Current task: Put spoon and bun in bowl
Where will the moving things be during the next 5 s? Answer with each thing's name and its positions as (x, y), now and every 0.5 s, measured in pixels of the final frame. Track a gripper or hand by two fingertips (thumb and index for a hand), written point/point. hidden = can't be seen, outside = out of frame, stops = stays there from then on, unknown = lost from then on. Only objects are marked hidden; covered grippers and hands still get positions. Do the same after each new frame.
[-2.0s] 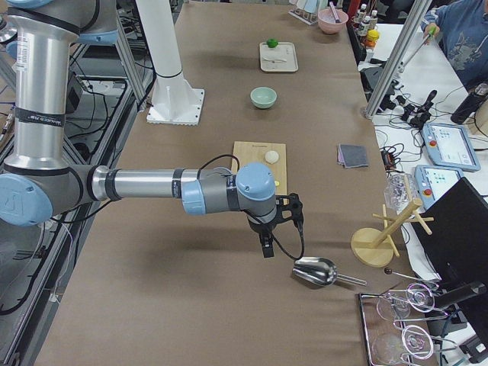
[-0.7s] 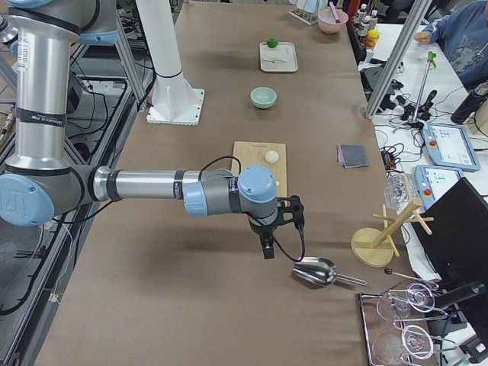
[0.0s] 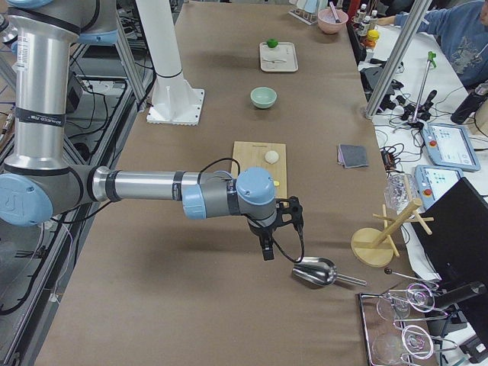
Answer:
white spoon: (274, 60) (274, 60) (274, 60) (274, 60) (274, 60) (274, 60) (274, 60) (274, 64) (271, 79) (270, 87) (271, 92)
hand on the left: (378, 22)/(373, 21) (379, 23)/(373, 21) (379, 23)/(374, 22) (380, 24)/(374, 22) (383, 25)/(378, 24) (423, 42)/(417, 42) (447, 53)/(443, 55) (450, 55)/(446, 58) stops
hand on the right: outside outside outside outside outside outside (461, 66)/(458, 71) (452, 63)/(448, 67) (448, 60)/(444, 64) stops
robot's left gripper: outside/(267, 0) outside/(269, 0) (282, 7)/(279, 11) (284, 35)/(282, 42) (280, 51)/(278, 58) (278, 56)/(276, 61) (277, 60)/(277, 61) (281, 65)/(281, 65) (274, 81)/(274, 82) (272, 89)/(272, 90) (271, 91)/(271, 92)
robot's right gripper: (265, 227)/(269, 254) (264, 221)/(268, 248) (266, 208)/(270, 234) (270, 185)/(273, 208) (269, 176)/(274, 198) (269, 174)/(273, 196) (269, 172)/(273, 194) (272, 156)/(275, 176) (269, 147)/(272, 165) stops

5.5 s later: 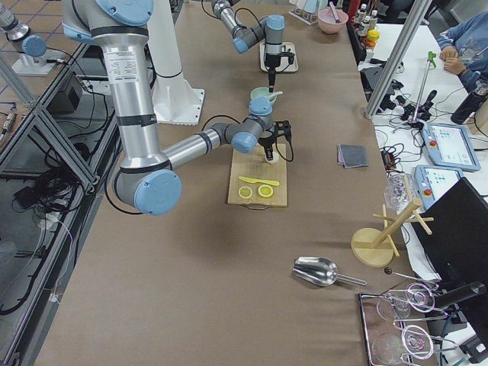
white round bun: (271, 156) (272, 154) (272, 122) (262, 100) (257, 95) stops
hand on the left: (451, 56)/(445, 59) (451, 56)/(445, 59) (451, 56)/(445, 59) (464, 45)/(463, 50) outside outside outside outside outside outside outside
robot's left gripper: (271, 87)/(271, 93) (272, 84)/(272, 90) (275, 68)/(274, 73) (283, 49)/(279, 54) (286, 45)/(282, 50) (292, 32)/(290, 38) (298, 9)/(293, 15) outside/(282, 4) outside/(278, 2) stops
robot's right gripper: (269, 152)/(271, 161) (270, 154)/(270, 156) (272, 123)/(272, 125) (261, 92)/(261, 93) (261, 88)/(261, 91) (268, 98)/(266, 112) (284, 151)/(287, 169) (292, 214)/(301, 238) (290, 238)/(299, 265) (289, 243)/(296, 272) (286, 246)/(292, 276)

